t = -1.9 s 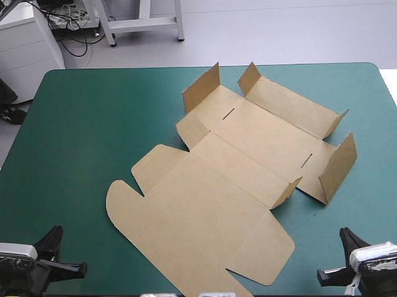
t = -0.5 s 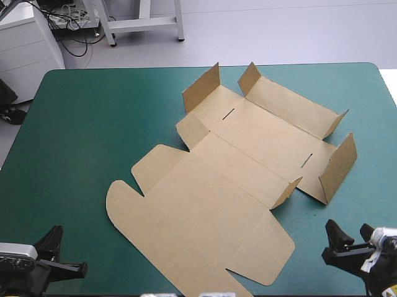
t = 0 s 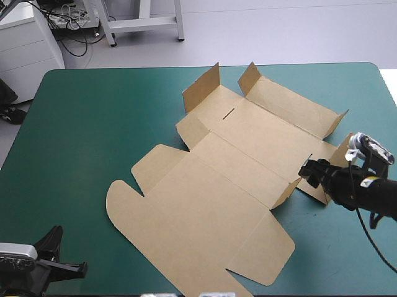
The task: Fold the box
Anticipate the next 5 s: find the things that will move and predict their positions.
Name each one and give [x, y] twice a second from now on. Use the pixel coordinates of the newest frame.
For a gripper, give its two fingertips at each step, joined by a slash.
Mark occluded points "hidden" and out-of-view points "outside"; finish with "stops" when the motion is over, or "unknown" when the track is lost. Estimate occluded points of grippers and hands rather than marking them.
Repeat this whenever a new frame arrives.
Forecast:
brown cardboard box: [232, 177] [232, 177] [232, 177] [232, 177] [231, 180] [234, 186] [224, 192] [212, 196] [209, 197] [207, 199] [207, 200]
right gripper: [307, 181]/[323, 161] [282, 178]/[302, 172] [280, 186]/[297, 190] [282, 192]/[291, 196] [289, 185]/[292, 185] [285, 163]/[288, 162] [256, 148]/[260, 146] [227, 139]/[229, 136] [219, 134]/[220, 129] [219, 132]/[221, 124] [233, 135]/[241, 128]

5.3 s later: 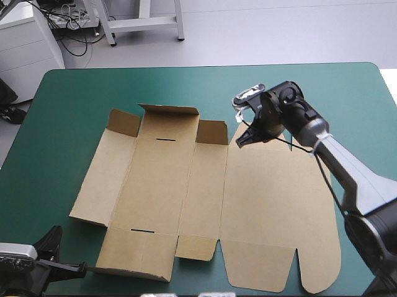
brown cardboard box: [207, 200] [207, 200] [207, 200] [207, 200] [207, 200] [207, 200] [207, 200] [207, 200] [208, 199] [207, 199] [195, 202]
left gripper: [56, 226]/[60, 226] [46, 226]/[70, 227] [41, 198]/[67, 198] [36, 170]/[64, 168] [58, 168]/[72, 179] [73, 172]/[80, 186] [83, 178]/[90, 188] [95, 181]/[104, 187] [106, 183]/[113, 189] [107, 184]/[110, 187] [118, 152]/[121, 154]
right gripper: [251, 140]/[267, 137] [282, 180]/[307, 166] [305, 199]/[332, 190] [328, 217]/[355, 213] [328, 223]/[358, 219] [326, 227]/[356, 223] [323, 228]/[353, 224] [323, 229]/[353, 225] [323, 229]/[353, 225] [323, 230]/[353, 225] [323, 234]/[352, 229]

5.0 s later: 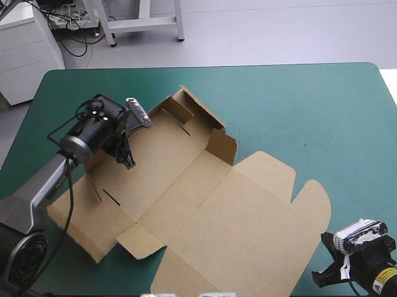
brown cardboard box: [194, 202] [204, 202] [212, 205] [217, 209] stops
left gripper: [119, 148]/[122, 150] [162, 111]/[164, 103] [179, 122]/[179, 115] [190, 133]/[190, 127] stops
right gripper: [323, 235]/[352, 230] [323, 235]/[352, 230] [322, 236]/[352, 232] [321, 238]/[352, 233] [315, 200]/[345, 196] [309, 163]/[337, 158] [303, 124]/[329, 119] [294, 97]/[319, 95] [288, 105]/[314, 104] [299, 120]/[325, 121] [293, 146]/[301, 146]

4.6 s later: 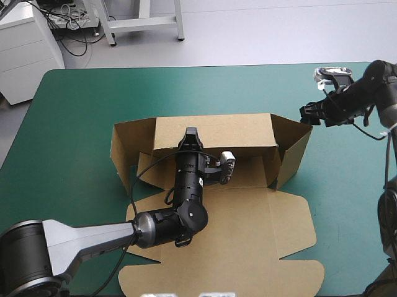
brown cardboard box: [217, 208] [216, 208] [215, 208] [216, 207] [217, 206] [217, 205] [216, 205] [213, 205] [214, 204] [222, 203] [226, 189]
left gripper: [192, 134]/[192, 128] [192, 134]/[192, 128] [192, 134]/[192, 128] [193, 132]/[193, 126] [193, 129]/[193, 123] [194, 127]/[194, 121] [194, 127]/[194, 121] [189, 126]/[189, 120] [189, 126]/[189, 120] [198, 133]/[200, 119] [214, 156]/[217, 143]
right gripper: [302, 123]/[328, 125] [291, 151]/[295, 152] [278, 165]/[280, 170] [273, 164]/[278, 169] [268, 163]/[276, 169] [263, 162]/[274, 168] [250, 164]/[273, 157] [259, 154]/[277, 151] [262, 151]/[269, 150] [263, 148]/[270, 146] [261, 129]/[268, 128]

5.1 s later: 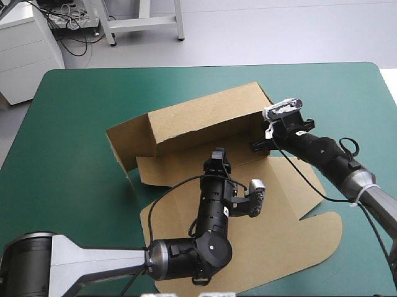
brown cardboard box: [226, 186] [224, 193] [221, 196] [220, 197] [222, 198] [224, 199] [225, 200] [227, 202] [229, 207] [234, 206] [236, 204]
left gripper: [217, 161]/[220, 148] [196, 150]/[199, 136] [135, 101]/[150, 93] [64, 100]/[75, 112] [47, 115]/[55, 131] [46, 131]/[50, 144] [45, 146]/[46, 157] [46, 150]/[47, 160] stops
right gripper: [261, 126]/[267, 124] [259, 131]/[265, 129] [257, 134]/[263, 132] [256, 135]/[262, 133] [263, 137]/[269, 135] [273, 139]/[278, 138] [282, 141]/[288, 140] [284, 145]/[289, 144] [281, 149]/[287, 148] [275, 141]/[280, 140] [266, 138]/[285, 136]

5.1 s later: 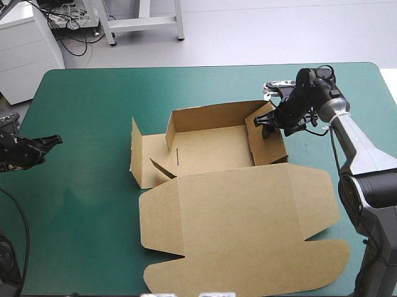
brown cardboard box: [236, 203] [236, 203] [236, 203] [236, 203] [237, 202] [238, 201] [238, 201] [229, 172] [218, 165] [214, 168] [215, 170]
left gripper: [45, 151]/[45, 161] [45, 151]/[45, 161] [44, 150]/[43, 161] [43, 149]/[42, 159] [43, 149]/[43, 159] [44, 149]/[43, 159] [45, 149]/[44, 160] [47, 149]/[47, 159] [56, 153]/[57, 159] [80, 152]/[82, 156] [103, 147]/[104, 150]
right gripper: [264, 137]/[287, 135] [272, 108]/[299, 105] [268, 114]/[295, 109] [265, 141]/[297, 139] [267, 143]/[291, 141] [270, 143]/[285, 141] [273, 143]/[279, 142] [288, 119]/[293, 119] [290, 115]/[295, 114] [285, 116]/[291, 115] [283, 116]/[288, 115]

